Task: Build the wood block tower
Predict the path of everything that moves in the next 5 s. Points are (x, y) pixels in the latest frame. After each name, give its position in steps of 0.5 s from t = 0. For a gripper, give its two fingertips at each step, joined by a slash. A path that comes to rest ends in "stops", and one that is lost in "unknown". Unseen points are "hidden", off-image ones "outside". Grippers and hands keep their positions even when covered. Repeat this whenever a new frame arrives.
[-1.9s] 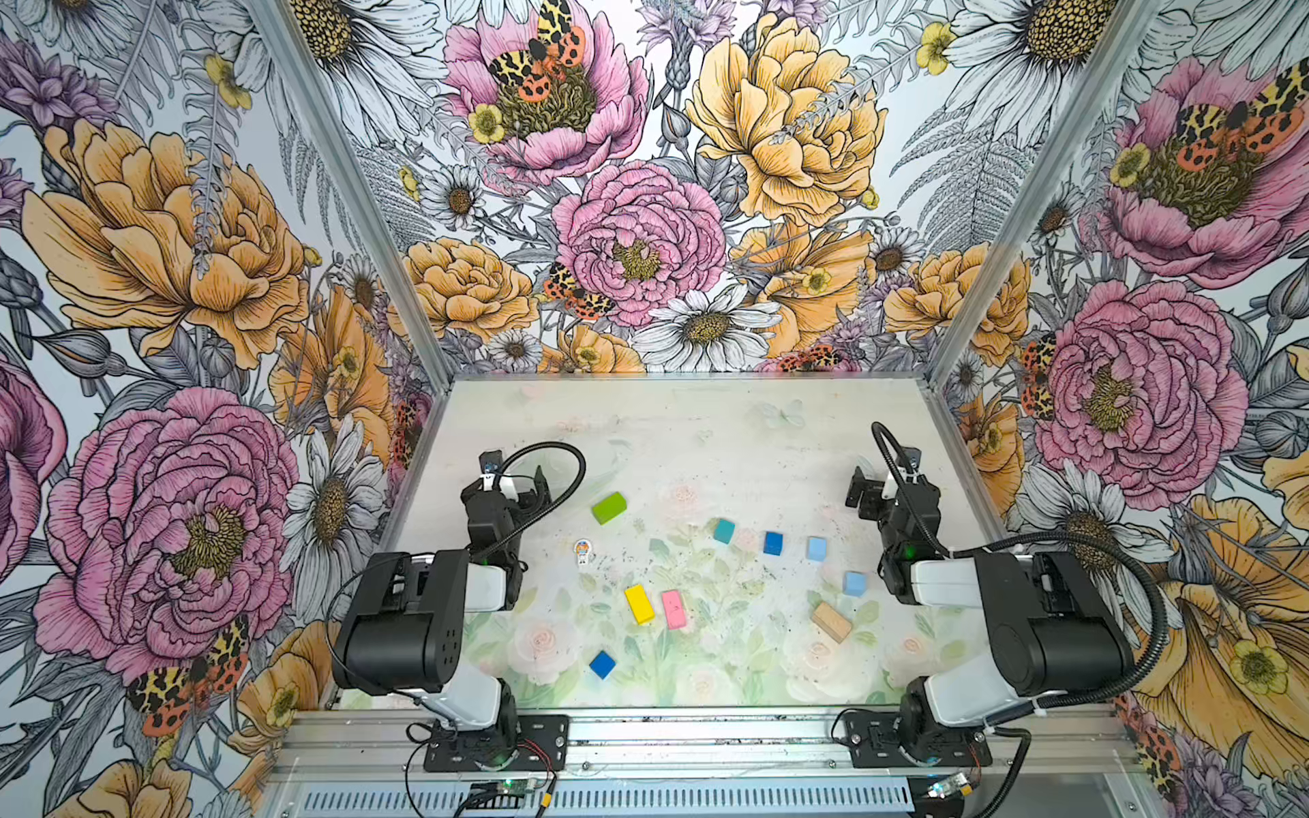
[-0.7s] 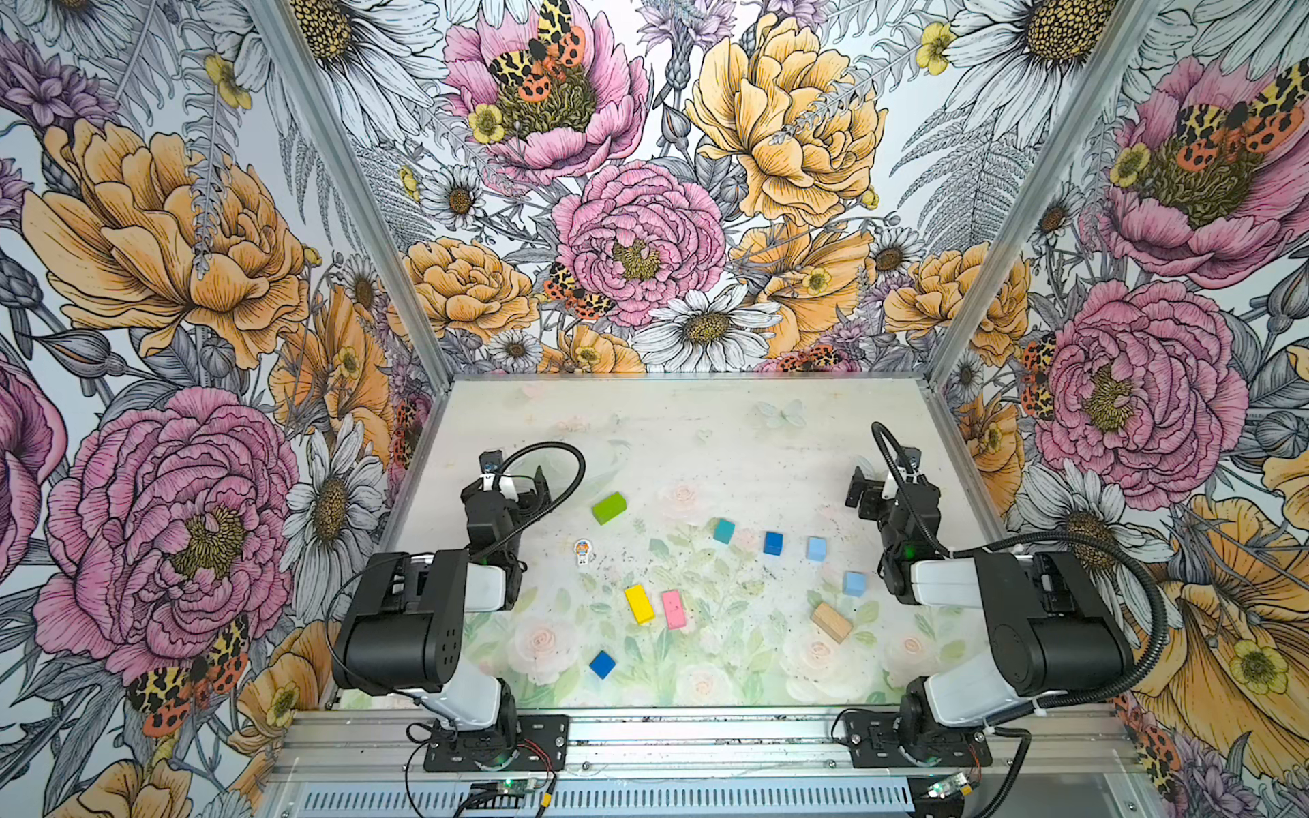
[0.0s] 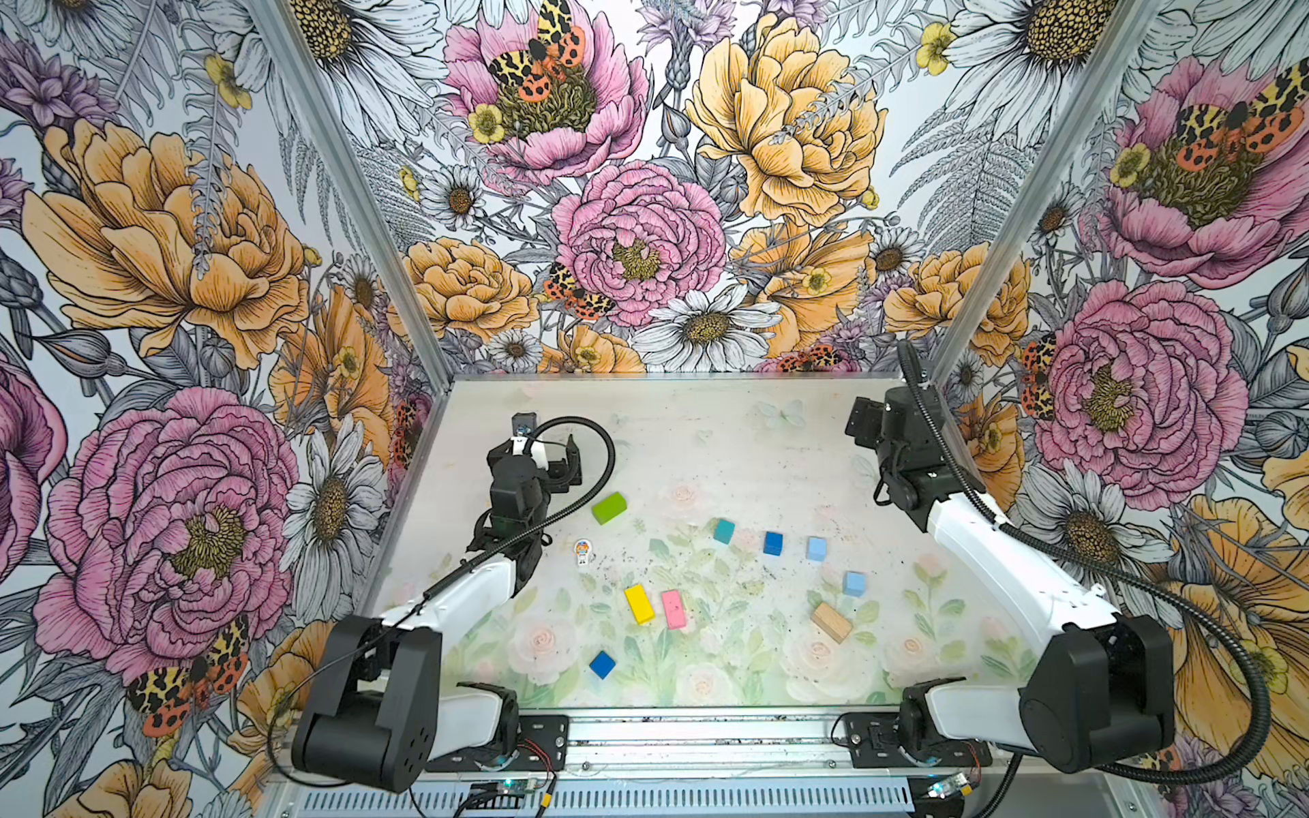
teal cube: (724, 530) (724, 530) (724, 530) (724, 530) (724, 530) hidden hidden (736, 497) stops
robot's left gripper: (516, 439)/(571, 439) (609, 504)/(665, 517) (594, 536)/(648, 544) (595, 539)/(651, 549) (593, 536)/(648, 547) (590, 536)/(645, 547) (591, 538)/(647, 548) (601, 533)/(656, 545) (608, 529)/(663, 542) (620, 539)/(673, 554) (625, 544)/(678, 560)
robot's right gripper: (864, 402)/(914, 415) (786, 482)/(820, 488) (721, 509)/(752, 512) (710, 518)/(738, 522) (712, 522)/(737, 526) (717, 526)/(733, 529) (714, 502)/(729, 502) (730, 493)/(748, 493) (736, 498)/(765, 496) (772, 534)/(803, 535) (767, 534)/(798, 536)

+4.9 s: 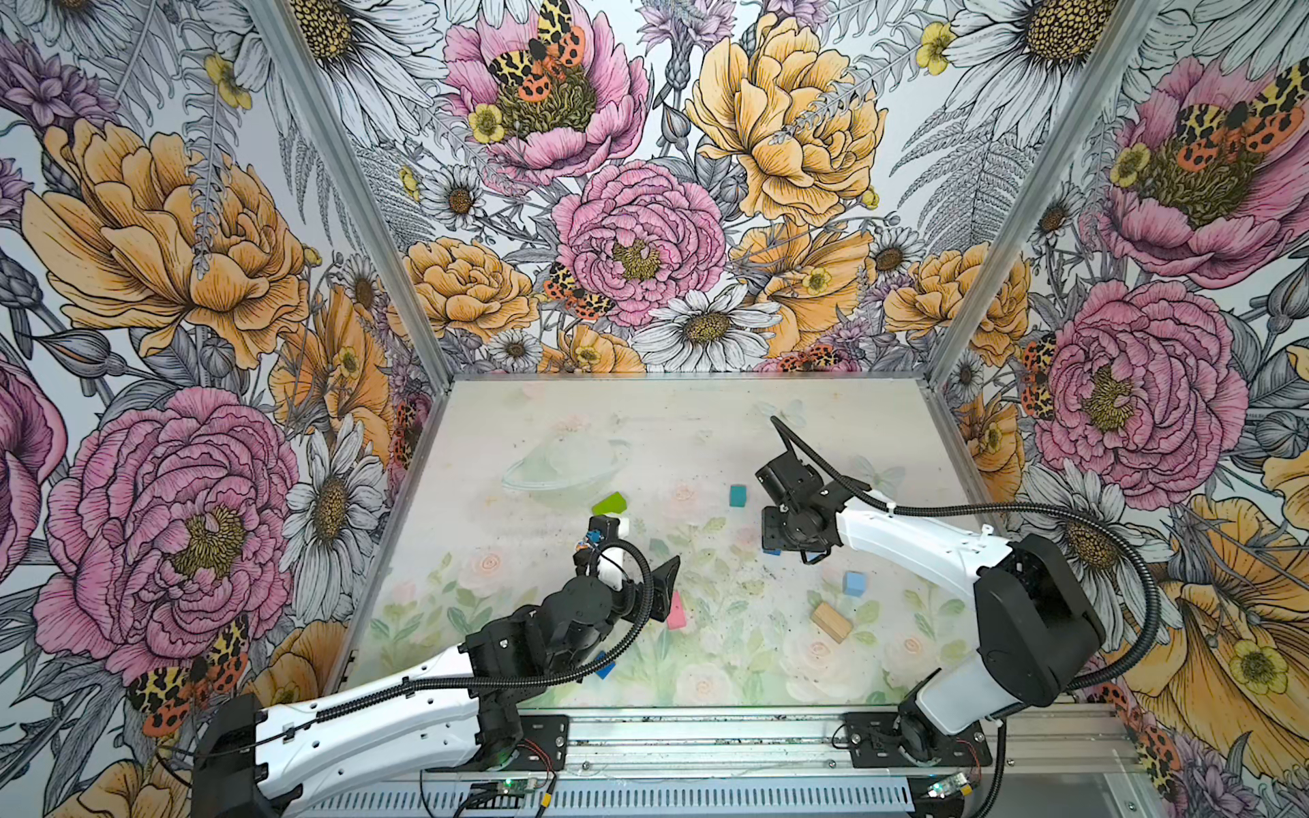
robot's left gripper: (625, 544)/(678, 560) (625, 545)/(678, 561) (625, 545)/(678, 561) (624, 545)/(678, 560) (624, 545)/(678, 561) (625, 532)/(681, 549) (634, 529)/(689, 549) (629, 525)/(684, 543) stops
robot's right gripper: (768, 534)/(799, 536) (765, 537)/(793, 538) (762, 545)/(787, 546) (762, 546)/(780, 547) (752, 532)/(768, 533) (739, 516)/(755, 517) stops

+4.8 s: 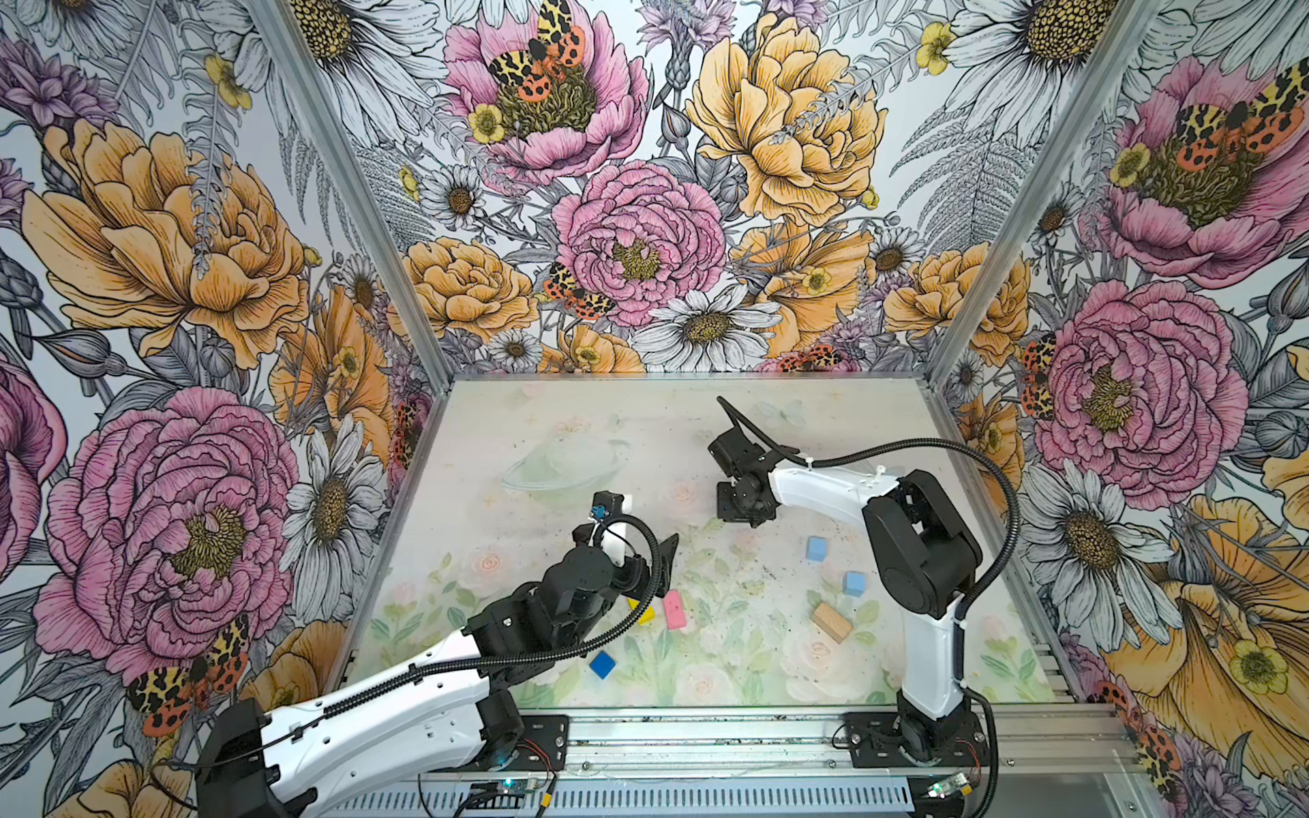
natural wood rectangular block: (830, 620) (830, 620) (830, 620) (830, 620) (830, 620) (830, 620) (830, 621) (828, 624) (814, 621) (801, 616) (791, 600)
robot's left gripper: (622, 521)/(677, 538) (622, 515)/(677, 533) (622, 513)/(678, 532) (645, 536)/(699, 561) (663, 533)/(718, 560) (682, 516)/(735, 544) (659, 514)/(712, 540) (635, 516)/(688, 538) (625, 515)/(677, 535) stops
robot's right gripper: (730, 512)/(745, 512) (726, 514)/(754, 514) (743, 496)/(775, 497) (796, 546)/(833, 548) (809, 574)/(846, 578) (812, 597)/(849, 604) (811, 603)/(848, 610) (807, 616)/(844, 622) (796, 609)/(819, 611) (793, 605)/(810, 606) (783, 592)/(799, 592)

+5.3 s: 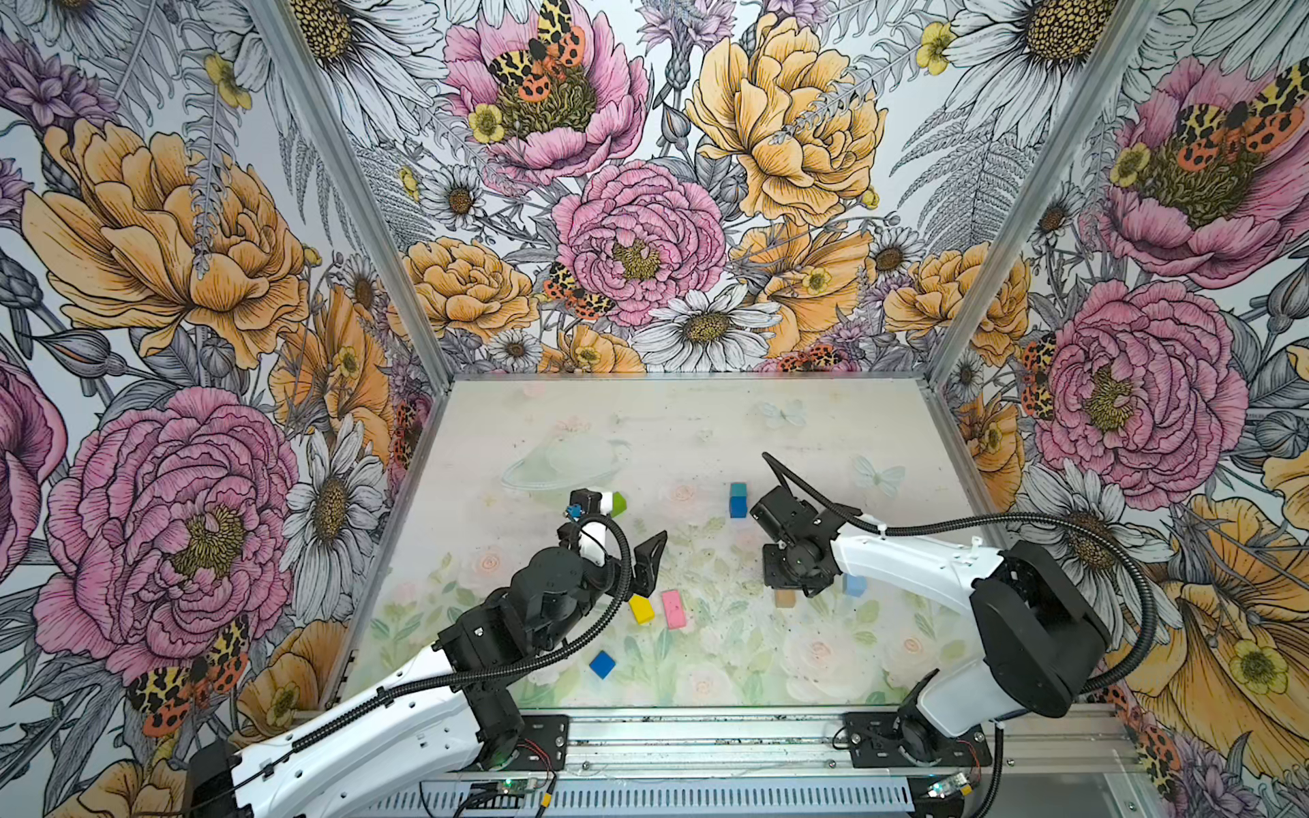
robot's left gripper: (612, 518)/(665, 535) (611, 518)/(665, 535) (612, 518)/(665, 533) (616, 517)/(670, 533) (641, 521)/(694, 540) (679, 528)/(729, 555) (719, 549)/(764, 591) stops
robot's right gripper: (777, 577)/(792, 577) (779, 565)/(794, 566) (772, 565)/(787, 566) (777, 577)/(802, 578) (820, 547)/(848, 552) (811, 546)/(839, 550) (806, 545)/(833, 550) stops

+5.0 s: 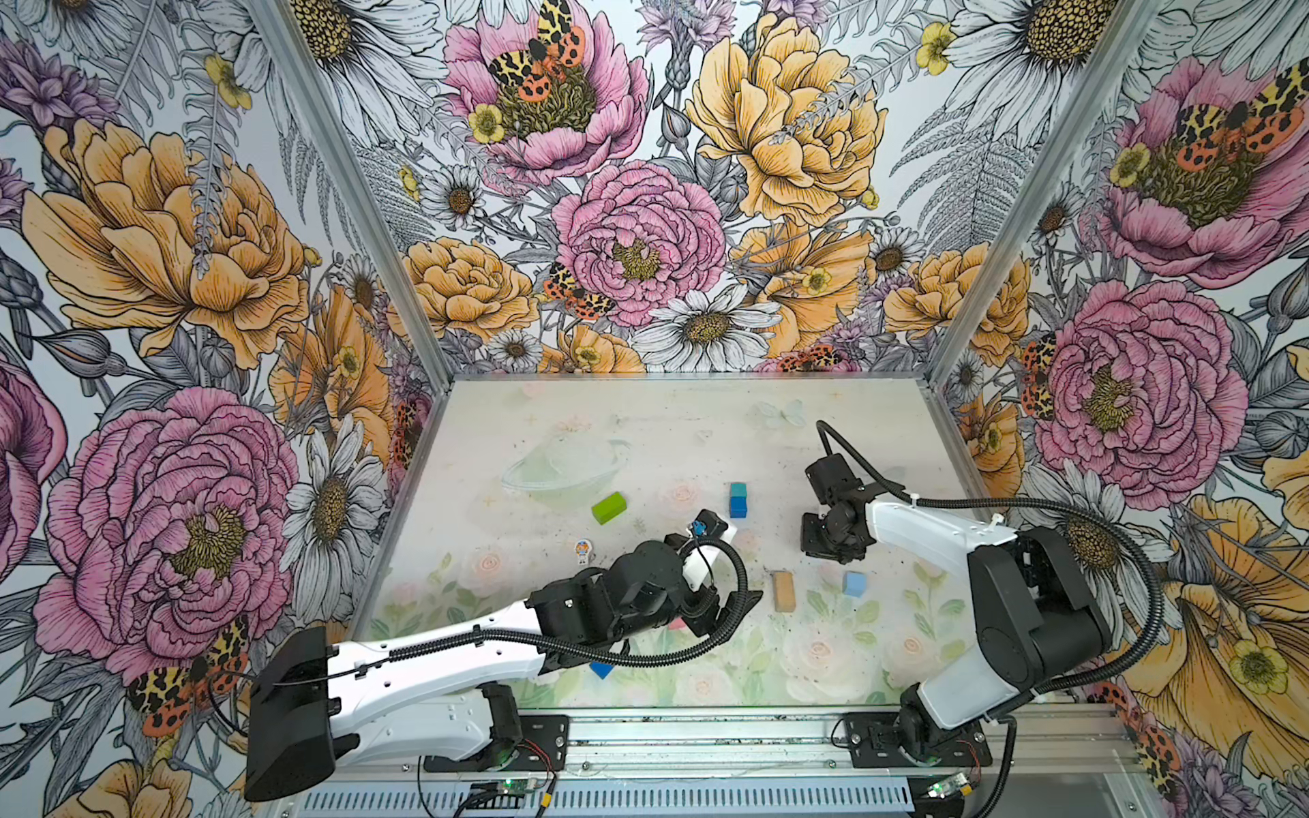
robot's left gripper: (715, 551)/(760, 595) (710, 545)/(755, 587) (696, 538)/(741, 575) (689, 538)/(734, 574) (682, 537)/(728, 572) (681, 538)/(725, 574) (674, 539)/(718, 574) (662, 546)/(706, 582) stops
robot's right gripper: (810, 548)/(826, 551) (796, 520)/(811, 522) (768, 494)/(783, 496) (750, 492)/(765, 493) (745, 490)/(765, 492) (745, 488)/(769, 490) (733, 488)/(771, 491) (731, 487)/(770, 490) (727, 489)/(763, 491) stops

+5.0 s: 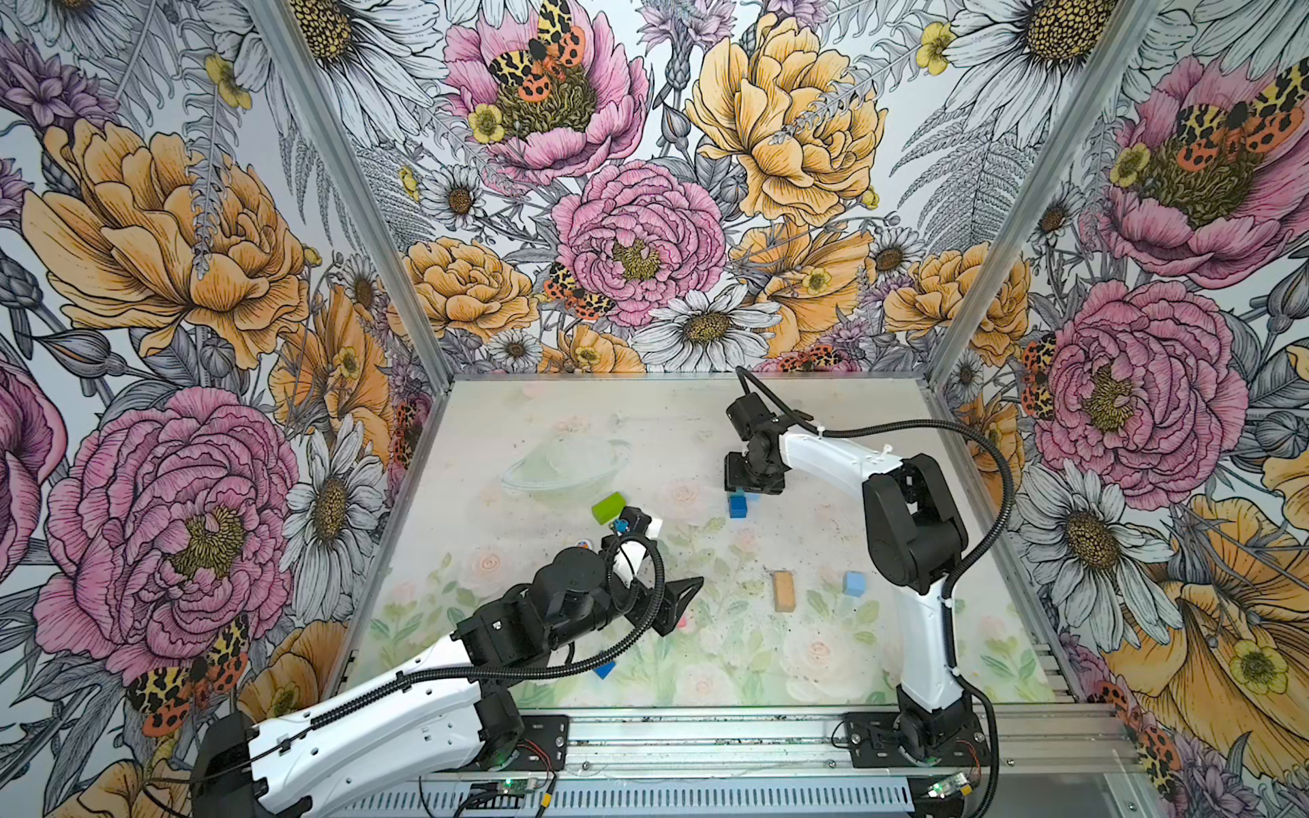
light blue cube: (855, 583) (855, 583) (855, 583) (855, 583) (855, 583) hidden hidden (820, 532) (781, 517) (771, 511) (763, 507)
robot's left gripper: (657, 546)/(701, 582) (655, 546)/(699, 581) (667, 573)/(709, 611) (687, 601)/(731, 644) (693, 589)/(739, 632) (689, 571)/(735, 608) (687, 566)/(733, 601) (677, 555)/(723, 584) (672, 550)/(718, 576) stops
robot's right gripper: (729, 487)/(757, 488) (734, 474)/(772, 475) (808, 535)/(851, 542) (838, 566)/(879, 577) (842, 576)/(873, 586) (841, 578)/(863, 584) (839, 571)/(857, 576) (813, 531)/(829, 534) (774, 517)/(789, 518) (762, 508)/(776, 508) (752, 507)/(776, 508)

